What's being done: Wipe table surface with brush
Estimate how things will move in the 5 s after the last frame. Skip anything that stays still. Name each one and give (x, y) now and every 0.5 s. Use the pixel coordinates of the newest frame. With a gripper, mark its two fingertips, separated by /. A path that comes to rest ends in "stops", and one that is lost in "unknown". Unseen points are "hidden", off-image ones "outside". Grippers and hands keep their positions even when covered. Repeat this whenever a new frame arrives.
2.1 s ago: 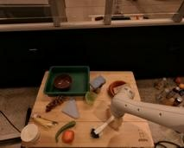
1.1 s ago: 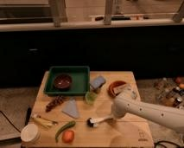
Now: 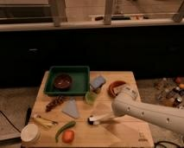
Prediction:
white dish brush with black bristles: (103, 117) (100, 123) (111, 120) (111, 111) (99, 117) (101, 123) (116, 119) (112, 119) (108, 120) (108, 120) (116, 116)
robot's right gripper: (115, 114)/(115, 113) (113, 117)/(113, 116) (125, 114)/(124, 113) (124, 106)/(124, 105) (111, 111)/(110, 110) (114, 116)/(114, 115) (129, 113)/(129, 112) (125, 110)/(124, 109) (114, 116)/(114, 115) (122, 116)/(121, 115) (130, 111)/(130, 110)

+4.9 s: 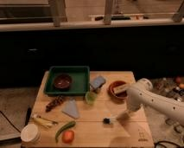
white dish brush with black bristles: (117, 116) (111, 113) (103, 118) (104, 117) (105, 116) (106, 115) (106, 122) (111, 120) (111, 117) stops
robot's right gripper: (130, 112)/(130, 111) (124, 110)/(124, 109) (116, 114)/(116, 113) (126, 116)/(125, 115) (129, 111)/(129, 110) (118, 111)/(118, 110) (119, 117)/(118, 116) (125, 116)/(124, 115) (124, 112)/(124, 111) stops

